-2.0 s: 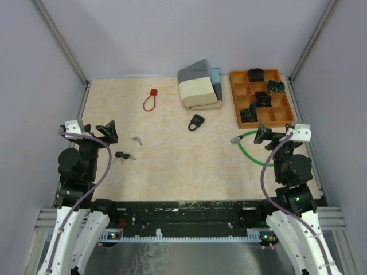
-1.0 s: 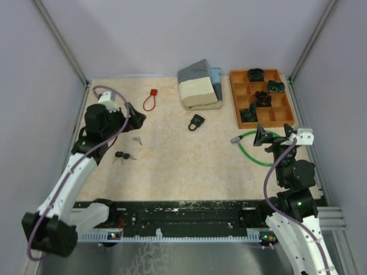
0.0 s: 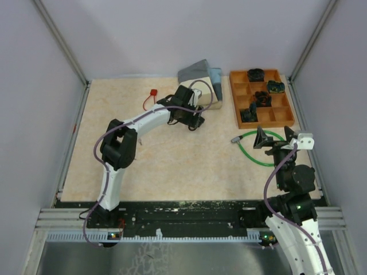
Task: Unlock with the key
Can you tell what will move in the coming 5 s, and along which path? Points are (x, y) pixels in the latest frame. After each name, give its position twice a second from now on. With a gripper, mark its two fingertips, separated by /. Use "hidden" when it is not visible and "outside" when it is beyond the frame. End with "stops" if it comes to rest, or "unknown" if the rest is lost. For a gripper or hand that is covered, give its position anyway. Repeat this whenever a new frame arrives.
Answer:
black padlock: (196, 122) (196, 123) (196, 126) (185, 144) (183, 146) (182, 145) (181, 145) (181, 145) (182, 146) (185, 143) (188, 142)
robot's left gripper: (184, 120)/(196, 125) (185, 125)/(192, 127) (187, 127)/(188, 128) (175, 146)/(176, 147) (166, 143)/(175, 148) (163, 130)/(174, 134) (144, 136)/(158, 132) (138, 142)/(152, 136) (135, 145)/(149, 139) (137, 145)/(151, 140) (137, 140)/(151, 136)
robot's right gripper: (260, 125)/(285, 125) (259, 125)/(284, 125) (258, 125)/(283, 125) (251, 125)/(275, 124) (225, 125)/(244, 120) (201, 134)/(217, 128) (182, 144)/(194, 131) (181, 148)/(188, 133) (182, 154)/(186, 140) (184, 149)/(191, 142) (185, 155)/(195, 153)

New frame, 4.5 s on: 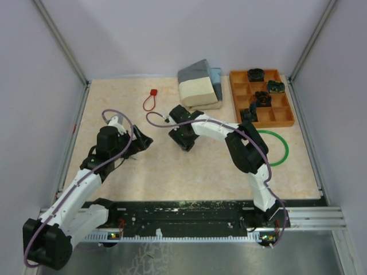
black padlock: (185, 143) (188, 142) (191, 140) (192, 138) hidden (191, 137) stops
black-headed keys on a ring: (124, 156) (124, 156) (124, 156) (124, 156) (124, 156) (124, 156) (124, 156) (124, 156) (134, 152) (145, 148) (169, 151)
robot's left gripper: (137, 145)/(151, 140) (137, 140)/(151, 136) (127, 133)/(145, 132) (120, 136)/(139, 135) (121, 138)/(140, 135) (122, 149)/(138, 141) (116, 162)/(130, 151) (117, 156)/(124, 150) (121, 153)/(121, 153) (132, 147)/(132, 147) (165, 145)/(165, 145)
robot's right gripper: (184, 149)/(191, 142) (185, 155)/(195, 152) (185, 144)/(196, 143) (187, 141)/(198, 140) (186, 143)/(202, 140) (196, 145)/(212, 141) (201, 146)/(218, 142) stops

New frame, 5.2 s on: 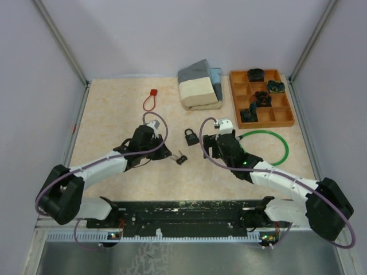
black-headed keys on a ring: (180, 159) (180, 159) (180, 160) (180, 161) (181, 162) (181, 163) (181, 164) (180, 164) (178, 157) (179, 151) (182, 146)
robot's left gripper: (170, 153)/(171, 153) (160, 159)/(170, 157) (150, 166)/(162, 161) (148, 166)/(160, 162) (150, 167)/(161, 163) (153, 166)/(163, 161) (162, 159)/(170, 153) (169, 156)/(174, 151) (173, 152)/(173, 152) (175, 143)/(175, 143) (176, 136)/(176, 136)
robot's right gripper: (203, 146)/(220, 142) (196, 154)/(212, 147) (179, 159)/(192, 153) (179, 160)/(190, 155) (182, 160)/(189, 157) (183, 162)/(188, 159) (181, 160)/(185, 157) (177, 160)/(182, 157) (177, 160)/(181, 157) (179, 155)/(191, 146) (184, 157)/(197, 143)

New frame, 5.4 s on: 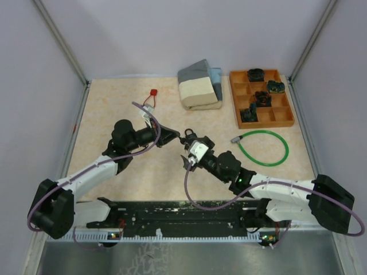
black-headed keys on a ring: (184, 143) (185, 146) (185, 146) (186, 148) (186, 152) (185, 156) (185, 158) (186, 157) (186, 153) hidden hidden
robot's left gripper: (179, 133)/(179, 133) (181, 136)/(181, 136) (180, 135)/(180, 135) (183, 139)/(183, 139) (184, 143)/(184, 143) (184, 146)/(184, 146) (184, 147)/(184, 147) (180, 141)/(183, 145) (176, 145)/(181, 144) (180, 146)/(184, 144) (183, 145)/(185, 144)
robot's right gripper: (181, 154)/(193, 138) (186, 160)/(197, 143) (185, 161)/(194, 146) (185, 162)/(193, 147) (186, 160)/(190, 148) (183, 159)/(186, 152) (183, 155)/(183, 155) (185, 153)/(185, 152) stops

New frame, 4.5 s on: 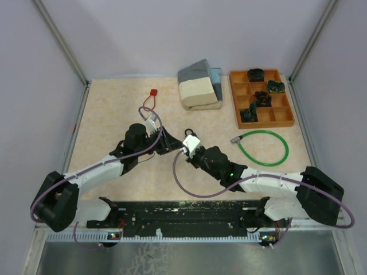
black-headed keys on a ring: hidden hidden hidden hidden (186, 144) (188, 147) (190, 151) (190, 154) (189, 154) (188, 153) (190, 156)
robot's left gripper: (181, 146)/(184, 144) (183, 146)/(185, 145) (185, 145)/(185, 145) (182, 139)/(182, 139) (182, 136)/(182, 136) (186, 141)/(186, 141) (188, 146)/(188, 146) (189, 147)/(189, 147) (185, 138)/(185, 138) (186, 143)/(186, 143) (187, 148)/(187, 148)
robot's right gripper: (185, 150)/(185, 149) (186, 150)/(186, 150) (187, 150)/(188, 149) (182, 153)/(188, 146) (185, 153)/(194, 141) (194, 151)/(200, 140) (191, 155)/(193, 145) (189, 155)/(190, 148) (190, 157)/(191, 149) (193, 153)/(195, 145) (190, 155)/(191, 148)

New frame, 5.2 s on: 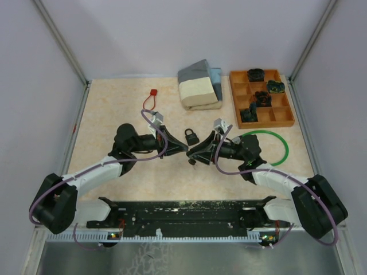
black padlock: (191, 137) (191, 137) (191, 137) (191, 137) (191, 137) (191, 137) (188, 139) (174, 153) (171, 155) stops
black-headed keys on a ring: (191, 158) (188, 158) (187, 154) (200, 150) (213, 146) (215, 148) (215, 147) (213, 148) (212, 152) (209, 154) (205, 154)
robot's left gripper: (188, 148)/(188, 148) (188, 148)/(188, 148) (187, 138)/(189, 142) (178, 129)/(189, 129) (180, 134)/(196, 133) (182, 136)/(198, 136) (183, 138)/(194, 139) (169, 151)/(179, 154) (164, 153)/(177, 156) (165, 155)/(177, 158) (166, 156)/(177, 157)
robot's right gripper: (189, 155)/(189, 150) (188, 154)/(188, 152) (188, 151)/(188, 150) (200, 149)/(201, 149) (215, 144)/(215, 144) (217, 144)/(218, 144) (217, 145)/(217, 144) (215, 147)/(216, 147) (213, 150)/(214, 149) stops

